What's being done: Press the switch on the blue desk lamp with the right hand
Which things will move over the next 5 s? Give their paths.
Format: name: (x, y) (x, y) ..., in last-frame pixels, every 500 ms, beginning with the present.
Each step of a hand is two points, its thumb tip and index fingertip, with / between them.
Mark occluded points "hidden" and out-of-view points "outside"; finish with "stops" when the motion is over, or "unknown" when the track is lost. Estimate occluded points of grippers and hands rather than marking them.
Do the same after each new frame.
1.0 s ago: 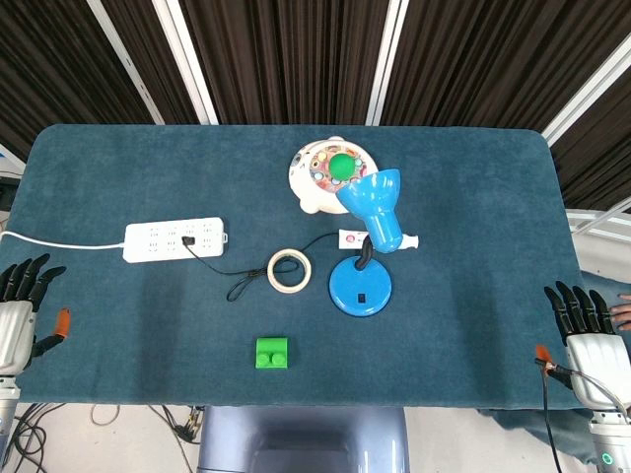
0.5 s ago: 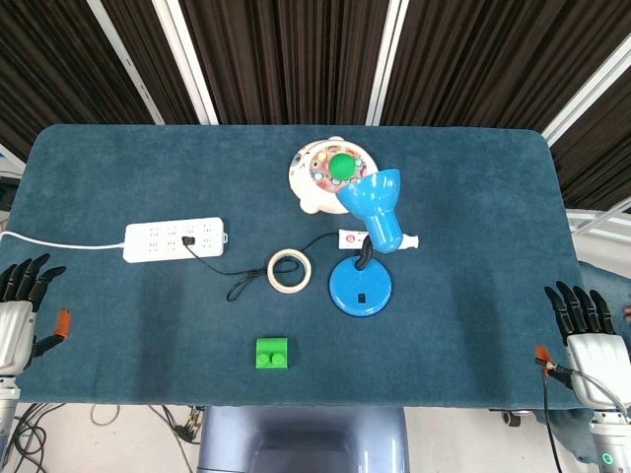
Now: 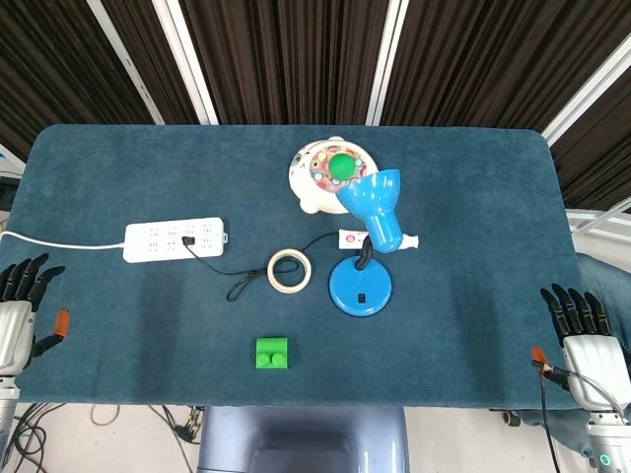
right robot hand: (535, 348)/(542, 290) (502, 339)/(496, 288) (451, 335)/(435, 292) (405, 338)/(388, 299) (388, 334)/(371, 296) (379, 332)/(360, 296) (381, 334)/(360, 297) (382, 340)/(361, 300) (389, 335)/(371, 291) (434, 326)/(426, 273) (514, 347)/(514, 289)

